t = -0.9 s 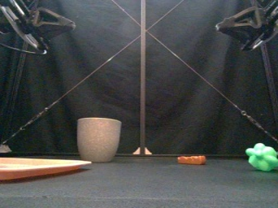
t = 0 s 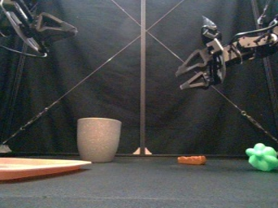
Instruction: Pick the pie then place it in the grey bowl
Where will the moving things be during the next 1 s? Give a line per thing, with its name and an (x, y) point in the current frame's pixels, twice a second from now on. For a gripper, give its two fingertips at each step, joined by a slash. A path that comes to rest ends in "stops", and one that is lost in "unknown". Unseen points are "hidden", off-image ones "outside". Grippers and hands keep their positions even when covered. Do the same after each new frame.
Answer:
left gripper: (77, 30)/(75, 34) (77, 35)/(75, 37) (76, 39)/(73, 42)
right gripper: (176, 75)/(181, 88) (180, 129)/(188, 132) (189, 158)/(192, 156)

